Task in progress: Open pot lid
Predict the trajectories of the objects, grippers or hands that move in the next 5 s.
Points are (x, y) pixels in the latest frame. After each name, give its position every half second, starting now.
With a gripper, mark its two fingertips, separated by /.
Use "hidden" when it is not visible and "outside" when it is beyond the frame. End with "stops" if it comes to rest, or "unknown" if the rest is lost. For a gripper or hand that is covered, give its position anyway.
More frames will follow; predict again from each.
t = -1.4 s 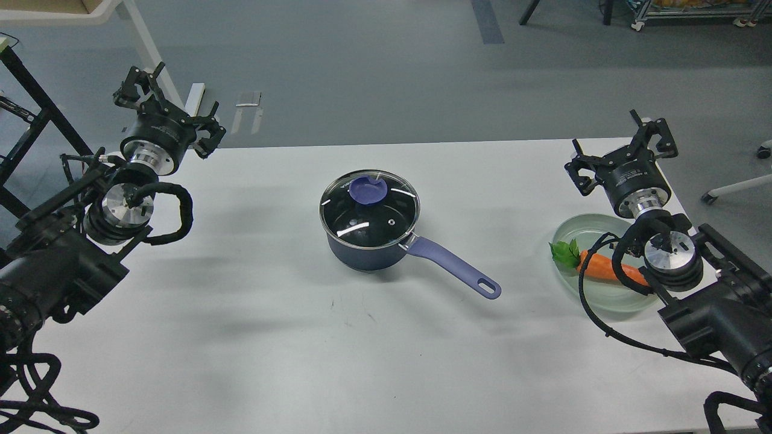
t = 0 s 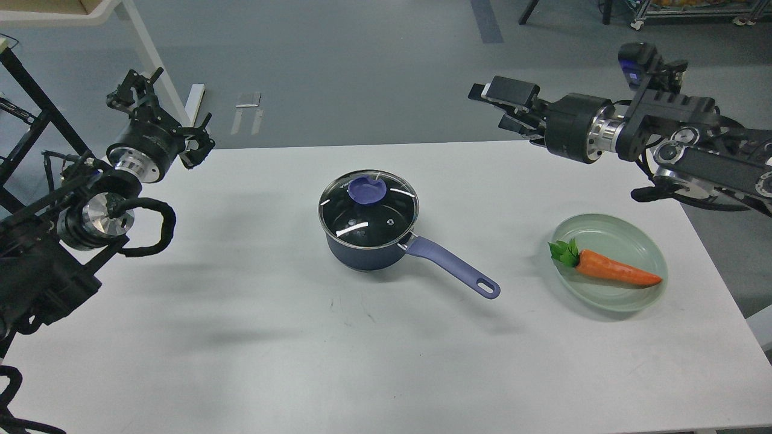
glass lid with blue knob: (369, 209) (369, 209) (369, 209) (364, 210) (363, 209) (364, 209) (364, 209) (363, 209) (313, 181) (210, 203) (171, 230)
robot's left gripper: (157, 69)/(202, 110) (152, 53)/(198, 96) (151, 54)/(197, 97) (157, 37)/(202, 84) (304, 14)/(297, 61) (404, 151)/(369, 129) (390, 192)/(359, 160) (381, 200)/(363, 179) (366, 180)/(351, 166) (208, 187)/(190, 177) (172, 218)/(152, 207)
robot's right gripper: (476, 90)/(503, 119) (432, 232)/(465, 214) (438, 276)/(458, 258) (444, 274)/(450, 268) (443, 270)/(450, 264) stops

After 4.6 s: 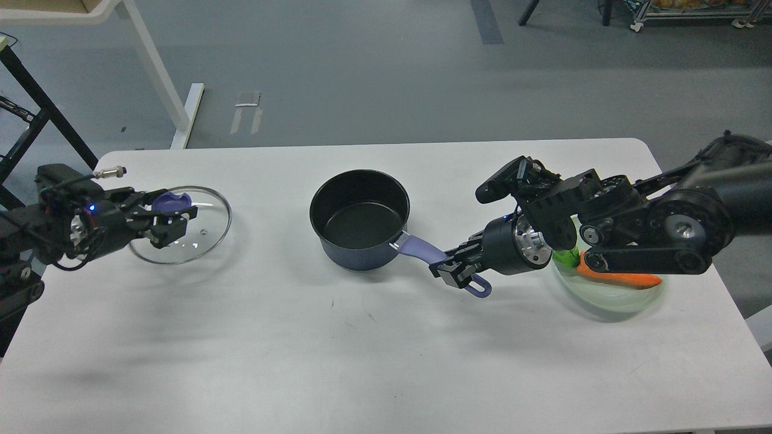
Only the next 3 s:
glass lid with blue knob: (180, 224) (169, 232) (168, 239) stops
robot's left gripper: (190, 205)/(172, 195) (176, 223)/(149, 209) (175, 211)/(132, 195) (145, 110)/(105, 121) (132, 24)/(126, 67) (176, 9)/(204, 58) (185, 34)/(228, 76)
robot's right gripper: (438, 267)/(445, 261) (440, 266)/(447, 260) (436, 269)/(449, 258) (425, 263)/(456, 239) (461, 101)/(495, 114) outside/(596, 27) (636, 40)/(595, 86)

